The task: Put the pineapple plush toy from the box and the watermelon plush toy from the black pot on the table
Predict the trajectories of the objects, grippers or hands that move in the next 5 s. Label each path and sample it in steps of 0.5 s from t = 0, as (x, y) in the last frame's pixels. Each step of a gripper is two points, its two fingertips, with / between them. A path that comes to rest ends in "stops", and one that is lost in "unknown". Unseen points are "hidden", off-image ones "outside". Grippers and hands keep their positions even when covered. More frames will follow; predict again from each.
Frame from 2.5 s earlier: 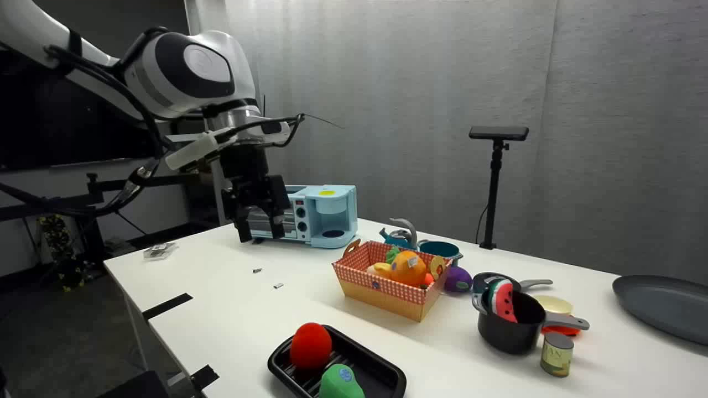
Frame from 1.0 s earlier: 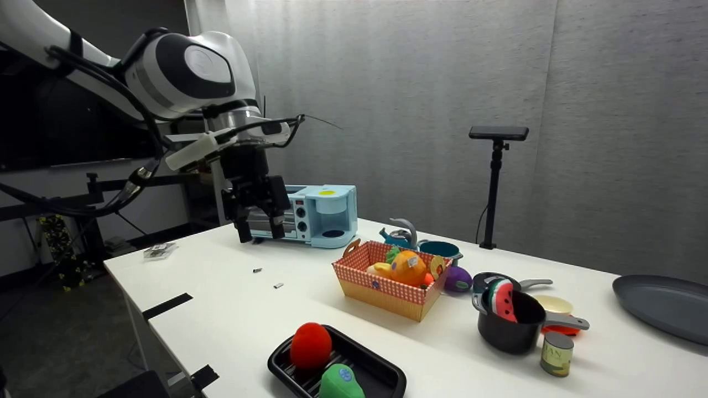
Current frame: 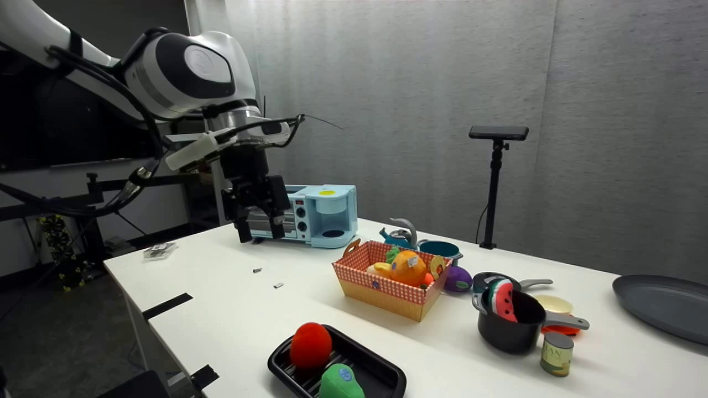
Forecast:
gripper: (279, 237)/(249, 240) (280, 240)/(250, 243) (293, 245)/(263, 246) (318, 254)/(288, 250) (348, 251)/(317, 246) (371, 234)/(338, 231) (388, 217)/(355, 214) (401, 213)/(367, 210) (412, 216)/(378, 212) (413, 217)/(379, 214) (410, 223)/(376, 219)

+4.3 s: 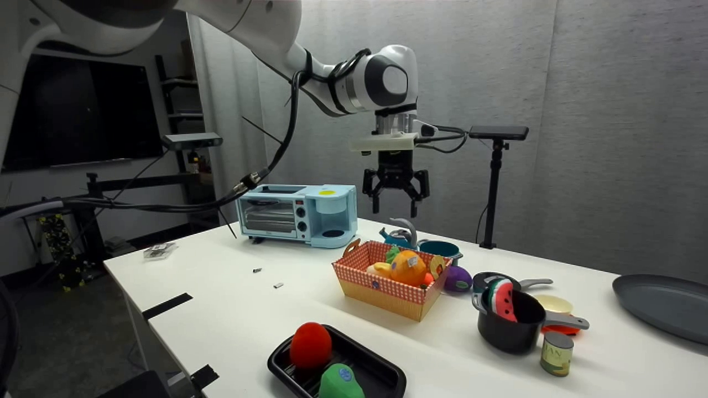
pineapple plush toy: (407, 269) (407, 269) (407, 269) (408, 269) (409, 269) (411, 268) (408, 270) (404, 273) (405, 270) (404, 254) (400, 256)
gripper: (413, 218)/(378, 214) (413, 218)/(378, 214) (401, 240)/(367, 235) (400, 270)/(368, 264) (418, 272)/(385, 267) (426, 252)/(394, 249) (421, 260)/(390, 257) (414, 279)/(393, 276) (411, 274)/(402, 273) (409, 252)/(401, 251) (400, 253)/(391, 252)

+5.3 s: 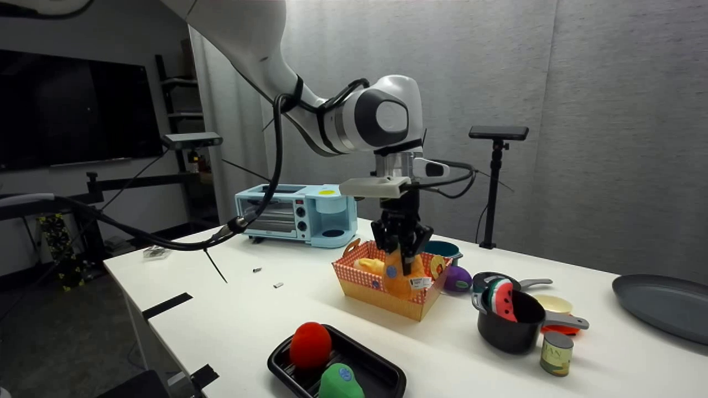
pineapple plush toy: (404, 274) (409, 292) (414, 310) (422, 325) (441, 332) (460, 339) (467, 340) stops
gripper: (406, 275)/(398, 273) (417, 307)/(408, 303) (422, 320)/(414, 315) (427, 329)/(404, 312) (432, 325)/(400, 302) (449, 319)/(416, 296) (487, 318)/(450, 295) (506, 306)/(468, 287) (520, 300)/(482, 284) (517, 305)/(480, 289) (500, 295)/(483, 287)

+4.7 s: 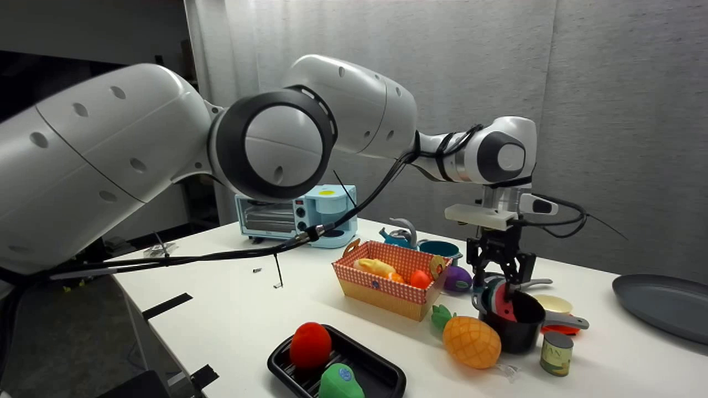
watermelon plush toy: (501, 304) (511, 299) (520, 293) (528, 285) (509, 229) (475, 226) (436, 241) (396, 256) (382, 291) (374, 331) (373, 339)
gripper: (509, 302)/(480, 289) (498, 292)/(490, 289) (508, 288)/(504, 286) (531, 264)/(527, 262) (512, 211)/(508, 211) (435, 183)/(432, 183) (393, 203)/(390, 203) (381, 234)/(378, 234) (371, 261)/(349, 260) (367, 272)/(327, 269) (366, 274)/(327, 270)

